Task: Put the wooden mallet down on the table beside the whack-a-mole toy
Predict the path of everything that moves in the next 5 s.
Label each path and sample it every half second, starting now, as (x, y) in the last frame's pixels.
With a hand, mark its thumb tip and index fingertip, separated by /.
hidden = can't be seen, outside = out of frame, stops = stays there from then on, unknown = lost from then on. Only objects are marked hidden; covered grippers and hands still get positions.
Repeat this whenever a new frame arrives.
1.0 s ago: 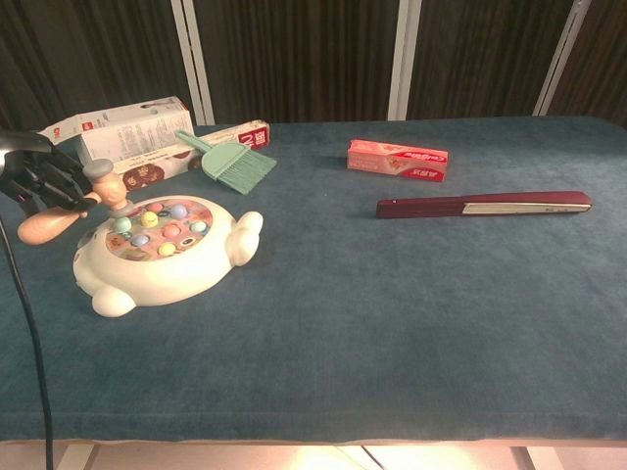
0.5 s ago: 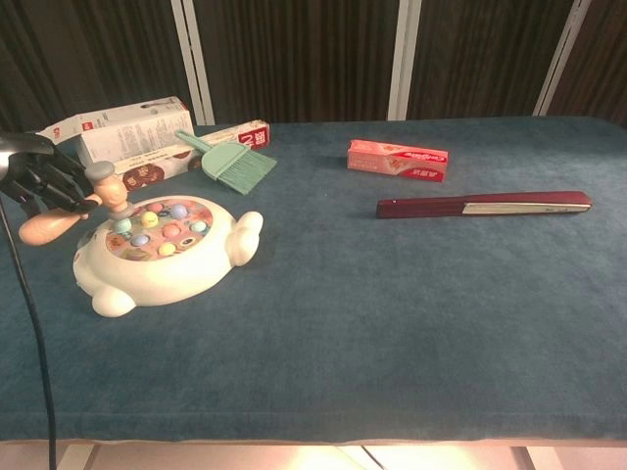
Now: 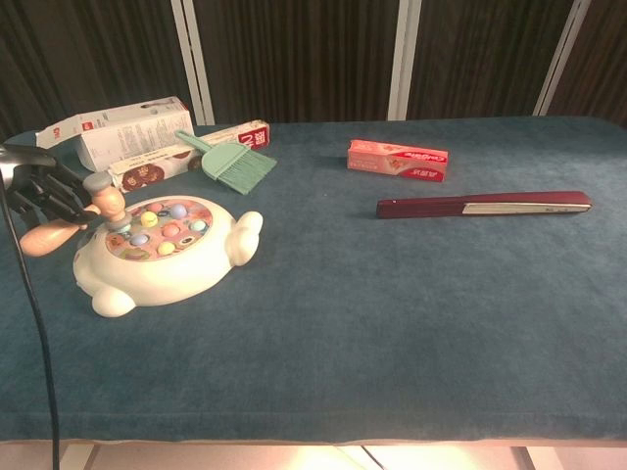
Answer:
wooden toy mallet: (80, 217) (100, 198) (114, 206) (114, 202) (42, 199) (13, 246) (8, 266) stops
left robot hand: (34, 228)/(89, 218) (56, 209)/(109, 198) (70, 216)/(122, 207) (72, 213)/(125, 203) outside outside outside outside outside outside outside

